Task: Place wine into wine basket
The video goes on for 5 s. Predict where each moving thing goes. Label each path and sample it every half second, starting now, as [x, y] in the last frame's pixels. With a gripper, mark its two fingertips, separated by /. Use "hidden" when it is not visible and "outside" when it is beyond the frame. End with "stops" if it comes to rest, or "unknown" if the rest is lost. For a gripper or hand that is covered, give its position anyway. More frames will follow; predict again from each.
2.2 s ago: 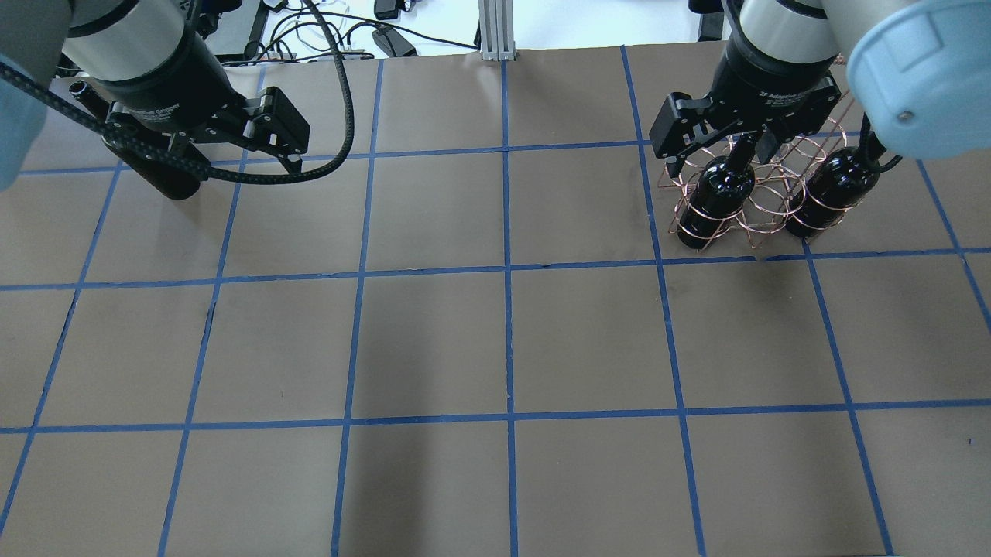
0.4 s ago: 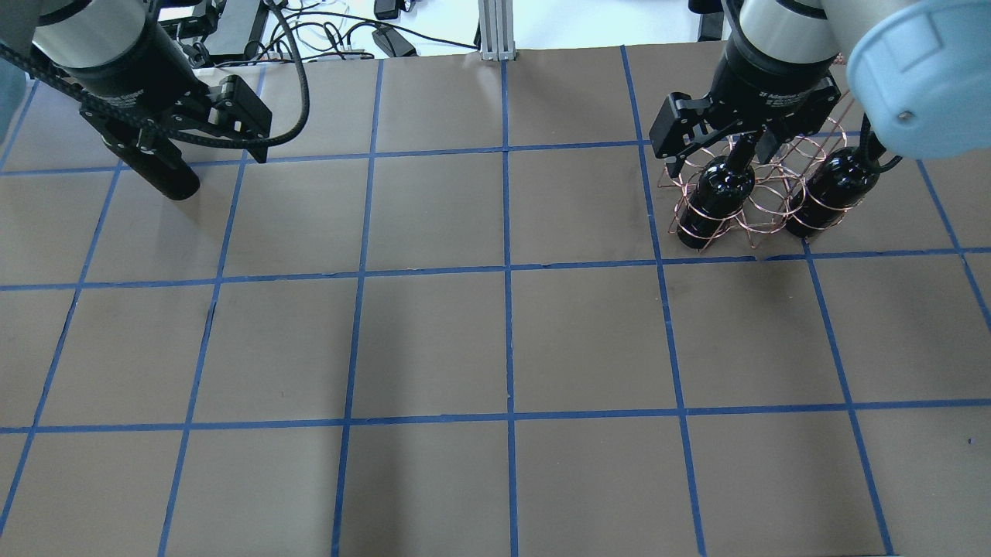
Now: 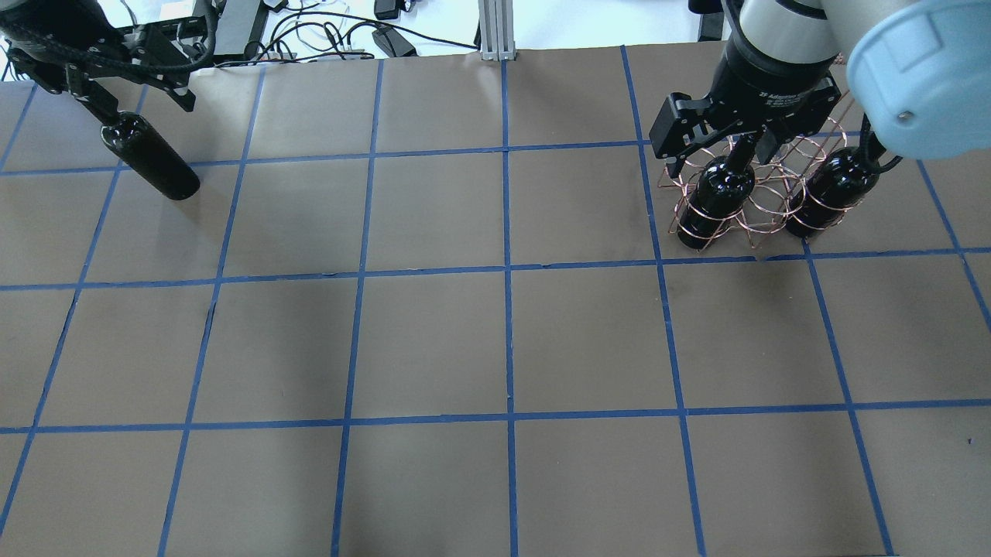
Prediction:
robot's left gripper: [118, 111]/[190, 107] [49, 90]/[114, 89] [43, 91]/[103, 90] [54, 94]/[111, 93] [68, 96]/[121, 95] [81, 101]/[125, 100] [88, 103]/[124, 102] [100, 106]/[117, 106] [106, 106]/[110, 106] [105, 100]/[105, 100] [81, 97]/[120, 97]

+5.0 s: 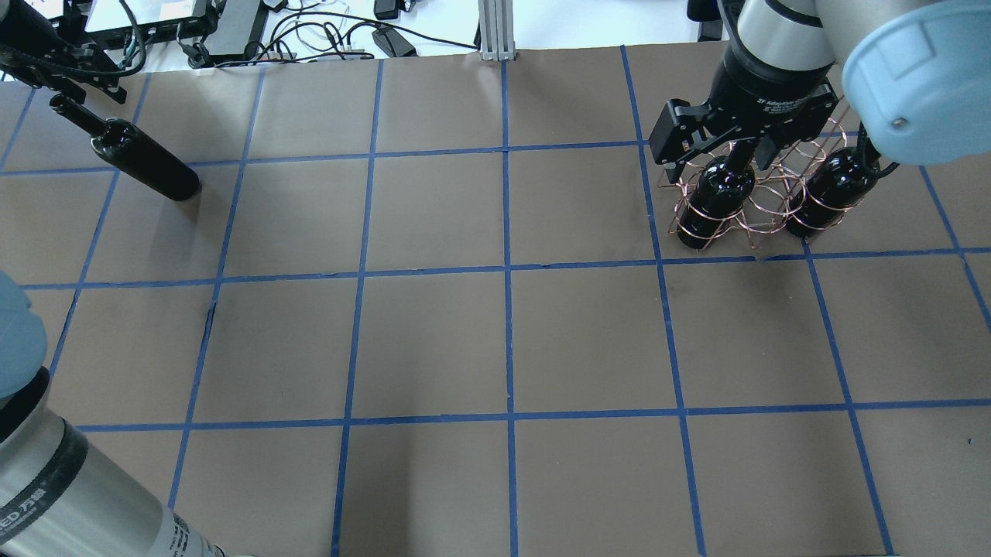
dark wine bottle: [136, 155] [139, 154] [142, 153] [145, 152] [146, 152] [147, 152] [150, 151] [189, 154] [274, 164] [364, 202] [406, 241]
robot's left gripper: [83, 97]/[120, 97] [68, 95]/[124, 94] [69, 95]/[125, 95] [76, 102]/[122, 102] [85, 107]/[118, 106] [94, 109]/[113, 109] [91, 108]/[110, 108] [133, 102]/[153, 100] [222, 116]/[243, 113] [331, 158]/[354, 154] [382, 209]/[406, 206]

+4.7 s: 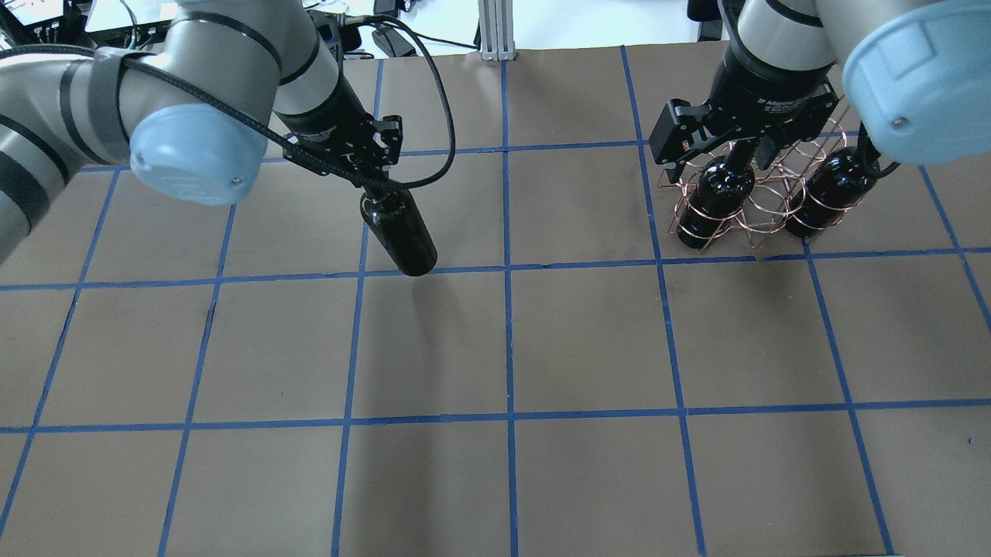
dark wine bottle: [396, 224] [412, 251] [410, 256] stops
robot's left gripper: [359, 181]/[382, 177] [384, 215]/[407, 212] [380, 218]/[403, 216] [382, 218]/[406, 216] [356, 206]/[419, 195] [287, 156]/[358, 141] [161, 130]/[233, 120] [111, 139]/[182, 131] [108, 143]/[177, 134] [112, 147]/[181, 139] [116, 150]/[184, 142]
robot's right gripper: [675, 175]/[758, 163] [675, 175]/[758, 163] [676, 175]/[759, 163] [677, 175]/[760, 162] [678, 174]/[762, 160] [676, 152]/[762, 137] [675, 152]/[761, 137] [551, 183]/[638, 175] [378, 218]/[462, 221] [360, 229]/[435, 235] [380, 215]/[447, 223]

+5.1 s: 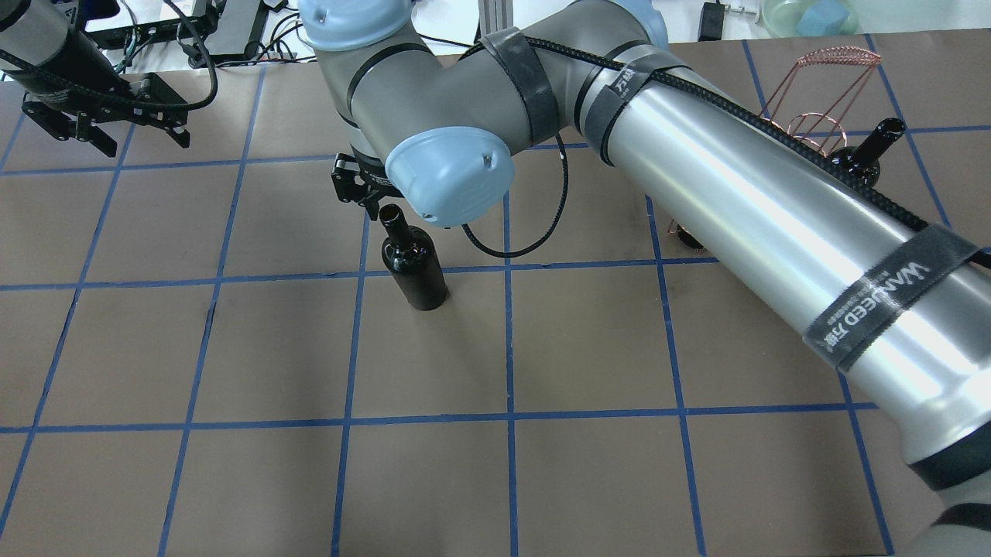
robot's left gripper: [116, 151]/[184, 143] [118, 154]/[186, 145] [119, 155]/[187, 147] [119, 156]/[187, 147] [121, 156]/[188, 148] [131, 156]/[197, 148] [143, 167]/[209, 158] stops
robot's right gripper: [383, 214]/[449, 222] [386, 217]/[445, 225] [382, 221]/[439, 231] [379, 227]/[431, 236] [377, 234]/[417, 242] [383, 238]/[412, 243] [387, 237]/[407, 241] [387, 238]/[403, 241] [363, 233]/[420, 245] [361, 227]/[422, 238] [372, 230]/[417, 237]

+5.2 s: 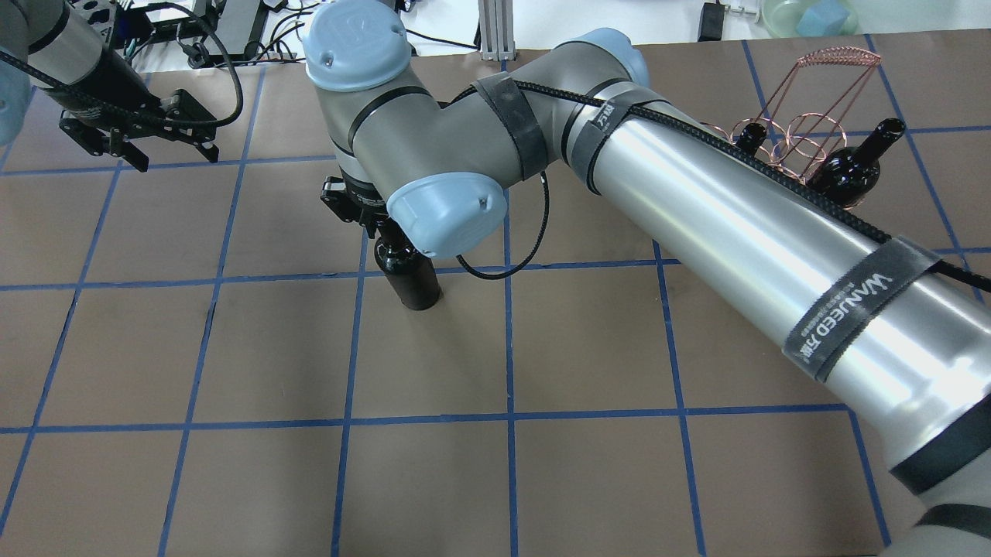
dark wine bottle: [406, 261] [403, 261] [425, 256] [450, 251] [541, 241] [727, 221] [829, 183] [835, 133] [813, 115] [809, 129] [808, 135]
robot's left gripper: [149, 166]/[214, 158] [149, 167]/[214, 158] [149, 167]/[213, 159] [149, 168]/[214, 160] [151, 164]/[217, 156] [189, 152]/[260, 146] [208, 167]/[284, 163] [211, 178]/[287, 174] [209, 178]/[285, 175] [211, 181]/[286, 178] [204, 184]/[281, 182]
robot's right gripper: [378, 231]/[414, 237] [384, 233]/[408, 236] [384, 230]/[408, 234] [400, 226]/[425, 229] [516, 195]/[545, 195] [746, 171]/[782, 166] [890, 120]/[926, 113] [867, 74]/[897, 66] [843, 63]/[870, 55] [837, 77]/[864, 69] [832, 89]/[857, 81]

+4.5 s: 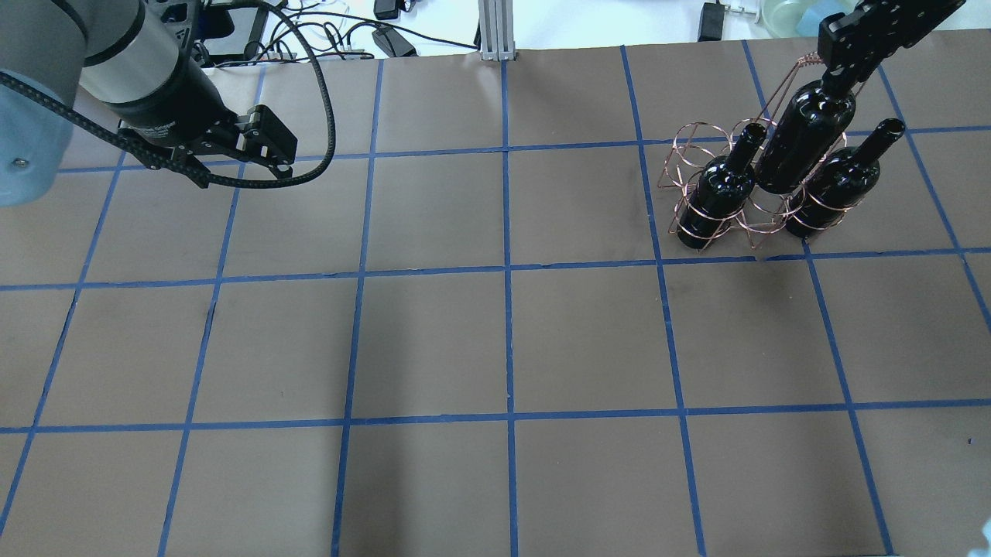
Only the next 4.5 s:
dark wine bottle: [808, 130] [808, 136] [808, 142] [803, 153] [795, 163] [785, 173] [776, 184] stops
robot's left gripper: [211, 182]/[286, 179] [204, 184]/[281, 182] [209, 186]/[284, 184] [214, 188]/[288, 186] [214, 186]/[288, 185] [214, 187]/[287, 186] [214, 190]/[288, 188] [218, 195]/[291, 193] [223, 205]/[295, 203] [223, 205]/[295, 203]
robot's right gripper: [837, 79]/[863, 71] [831, 89]/[857, 82] [837, 92]/[863, 84] [832, 103]/[857, 96] [822, 115]/[847, 108] [808, 131]/[831, 124] [799, 143]/[820, 137] [796, 146]/[820, 139] [790, 109]/[862, 95] [736, 107]/[824, 102]

